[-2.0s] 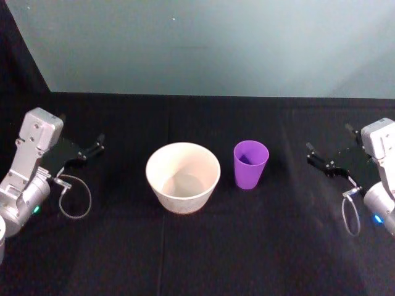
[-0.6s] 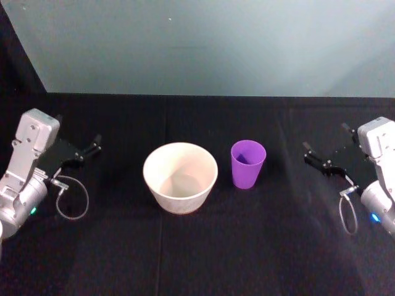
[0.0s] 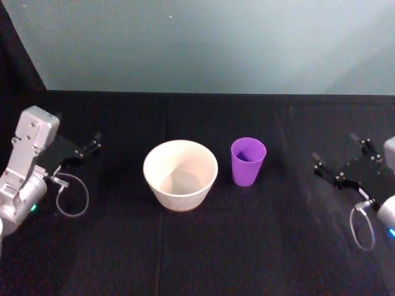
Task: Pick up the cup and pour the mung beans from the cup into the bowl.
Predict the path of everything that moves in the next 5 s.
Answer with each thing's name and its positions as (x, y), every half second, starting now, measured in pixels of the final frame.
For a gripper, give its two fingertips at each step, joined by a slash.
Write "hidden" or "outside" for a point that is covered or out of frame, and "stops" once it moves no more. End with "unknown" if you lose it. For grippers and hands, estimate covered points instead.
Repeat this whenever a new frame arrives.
purple cup: (248, 162) (248, 162) (248, 163) (248, 164) (248, 164) (248, 164) (247, 164) (249, 160) (261, 146) (284, 107) (301, 79)
robot's right gripper: (287, 154)/(320, 133) (264, 178)/(291, 156) (233, 184)/(259, 160) (218, 178)/(244, 156) (204, 169)/(231, 147) (202, 163)/(229, 143) (203, 162)/(228, 144) (205, 161)/(225, 145) (215, 145)/(236, 130) (236, 97)/(260, 82) (246, 70)/(272, 55)

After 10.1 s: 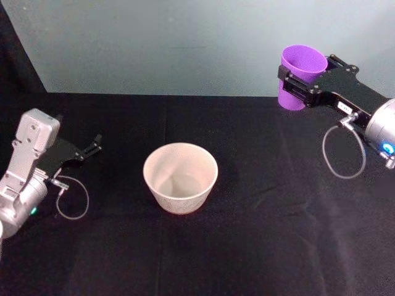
purple cup: (301, 76) (301, 76) (302, 75) (304, 74) (305, 75) (305, 76) (304, 77) (303, 77) (302, 77) (297, 70) (273, 65)
robot's right gripper: (248, 69)/(274, 53) (248, 69)/(274, 53) (248, 69)/(274, 53) (248, 69)/(274, 53) (248, 69)/(274, 53) (248, 69)/(274, 53) (248, 69)/(274, 53) (248, 69)/(274, 53) (248, 69)/(274, 53) (245, 63)/(271, 47) (220, 59)/(244, 42)

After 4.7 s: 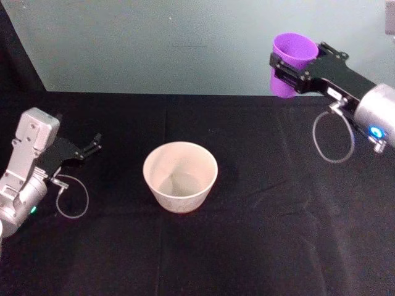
purple cup: (293, 64) (261, 66) (239, 78) (226, 100) (220, 117) (219, 124) (221, 128) (218, 129) (215, 125) (218, 119) (222, 113)
mung beans: hidden hidden (243, 87) (236, 102) (227, 120) (221, 130) (217, 136) (208, 147) (188, 173) (186, 177) (184, 180)
robot's right gripper: (238, 57)/(263, 41) (208, 67)/(232, 48) (193, 91)/(212, 65) (188, 116)/(199, 86) (186, 131)/(188, 102) (184, 137)/(181, 110) (185, 141)/(178, 116) (183, 143)/(172, 122) (181, 140)/(167, 122) (184, 133)/(167, 120) (184, 129)/(169, 113)

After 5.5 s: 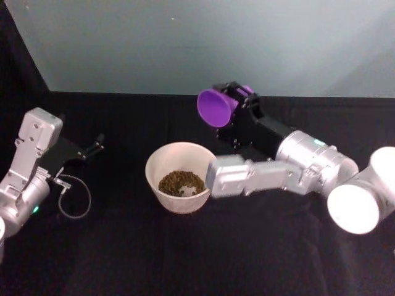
purple cup: (225, 107) (245, 108) (259, 119) (264, 129) (265, 128) (264, 130) (260, 140) (259, 149) (260, 156) (261, 163) (263, 164)
robot's right gripper: (183, 116)/(186, 85) (203, 113)/(219, 83) (218, 128)/(237, 103) (222, 133)/(241, 110) (222, 132)/(242, 110) (222, 132)/(241, 110) (218, 144)/(237, 123) (217, 150)/(235, 132) (219, 158)/(237, 141) (219, 160)/(237, 142) (217, 163)/(241, 139)

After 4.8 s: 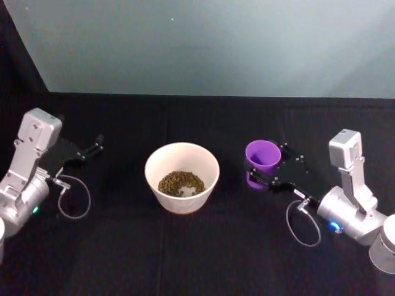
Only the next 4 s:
robot's right gripper: (218, 161)/(239, 141) (217, 162)/(241, 137) (226, 137)/(253, 113) (271, 101)/(308, 84) (325, 86)/(367, 76) stops

